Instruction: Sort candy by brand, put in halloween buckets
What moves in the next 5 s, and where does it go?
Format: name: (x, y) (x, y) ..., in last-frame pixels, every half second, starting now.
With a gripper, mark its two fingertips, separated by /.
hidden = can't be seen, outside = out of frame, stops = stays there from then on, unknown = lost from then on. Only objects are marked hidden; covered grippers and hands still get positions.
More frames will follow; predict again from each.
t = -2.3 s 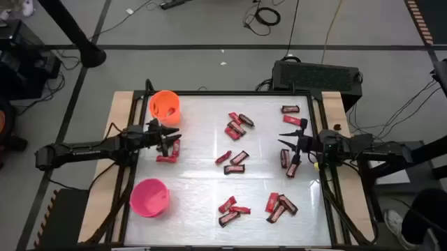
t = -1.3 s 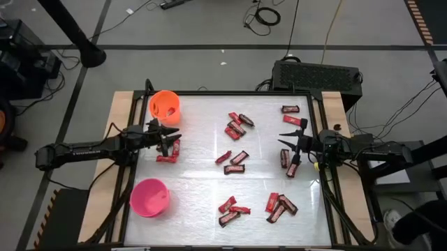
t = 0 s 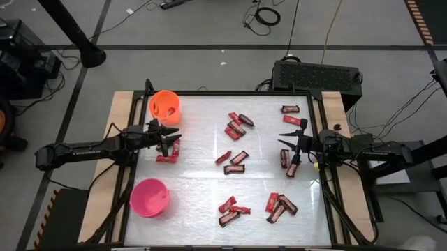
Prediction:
robot's left gripper: (180, 130)/(182, 136) (180, 130)/(182, 136) (180, 130)/(182, 136) (180, 130)/(182, 136) (180, 130)/(182, 136) (180, 130)/(182, 136) (181, 143)/(182, 147) (178, 140)/(179, 145) (176, 145)/(178, 150) stops
robot's right gripper: (278, 140)/(278, 135) (278, 140)/(278, 135) (278, 140)/(278, 135) (278, 140)/(278, 135) (278, 140)/(278, 135) (277, 141)/(278, 136) (277, 137)/(277, 133) (264, 148)/(264, 145) (233, 164)/(233, 159) (224, 158)/(223, 154) (223, 156)/(222, 152)

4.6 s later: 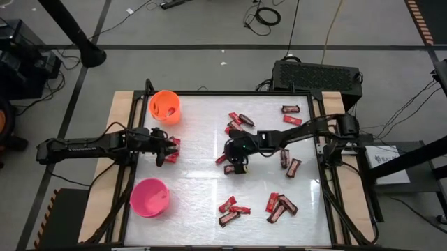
red candy bar: (223, 158) (223, 158) (222, 158) hidden hidden hidden (218, 159) (211, 159) (193, 170) (169, 188) (158, 195)
robot's right gripper: (223, 158)/(223, 154) (223, 156)/(223, 152) (222, 155)/(222, 155) (206, 163)/(206, 163) (216, 154)/(216, 150) (220, 158)/(221, 148) (220, 159)/(221, 152) (209, 158)/(209, 158) (191, 172)/(191, 172) (161, 193)/(161, 193) (153, 195)/(153, 194)

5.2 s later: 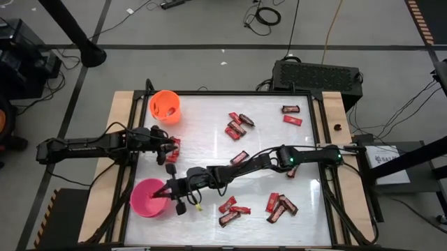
red candy bar: (235, 119) (235, 119) (235, 119) (235, 119) (235, 119) (235, 119) (235, 119) (236, 119) (235, 120) (216, 128) (180, 160)
robot's left gripper: (176, 142)/(177, 148) (175, 139)/(177, 145) (175, 134)/(178, 140) (179, 132)/(181, 139) (179, 132)/(181, 139) (178, 133)/(180, 140) (178, 133)/(180, 139) (179, 130)/(181, 137) (179, 129)/(181, 136) (178, 131)/(180, 138) (172, 125)/(175, 131)
robot's right gripper: (153, 195)/(153, 194) (161, 193)/(159, 185) (220, 159)/(219, 151) (224, 131)/(225, 124) (225, 108)/(229, 102) (227, 111)/(231, 107) (229, 115)/(234, 110) (231, 116)/(234, 113) (233, 116)/(233, 115) (208, 124)/(208, 124) (170, 165)/(170, 165)

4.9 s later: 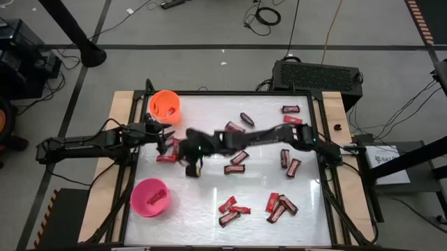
red candy bar: (182, 158) (172, 172) (162, 187) (159, 196) stops
robot's right gripper: (176, 157)/(176, 157) (156, 181)/(156, 181) (156, 187)/(156, 187) (160, 190)/(160, 189) (169, 180)/(169, 173) (231, 152)/(232, 146) (278, 136)/(282, 131) (290, 124)/(293, 120) (286, 122)/(289, 116) (292, 124)/(297, 114) (290, 125)/(293, 118)

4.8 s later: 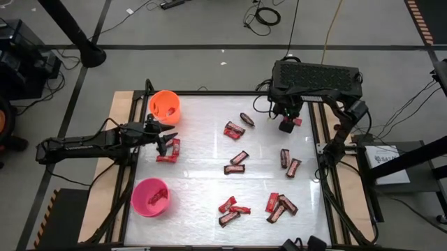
red candy bar: (292, 121) (289, 122) (266, 138) (228, 163) (190, 189) (166, 193) (162, 190) stops
robot's right gripper: (291, 125)/(295, 116) (290, 122)/(291, 121) (267, 128)/(267, 128) (211, 156)/(211, 155) (184, 192)/(184, 191) (162, 194)/(161, 193) (160, 189)/(159, 188) (161, 193)/(159, 189) (161, 193)/(159, 189) (162, 194)/(161, 190) (164, 193)/(162, 187)

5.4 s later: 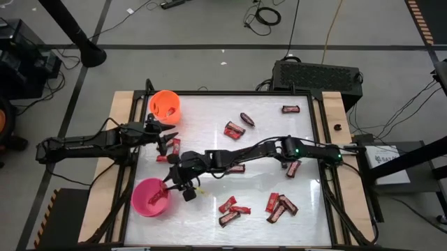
red candy bar: (163, 188) (158, 201) stops
robot's left gripper: (176, 127)/(178, 133) (176, 127)/(178, 134) (176, 128)/(178, 134) (176, 127)/(179, 133) (163, 105)/(168, 110) (167, 96)/(172, 101) (164, 88)/(170, 88) (167, 93)/(173, 95) (166, 100)/(172, 102) (166, 98)/(172, 99) (154, 94)/(160, 95)
robot's right gripper: (165, 189)/(162, 183) (174, 187)/(171, 181) (222, 151)/(219, 146) (236, 116)/(234, 111) (233, 109)/(234, 105) (237, 110)/(238, 105) (237, 91)/(236, 87) (238, 88)/(239, 85) (236, 88)/(237, 84) (236, 87)/(238, 84) (232, 94)/(232, 92)

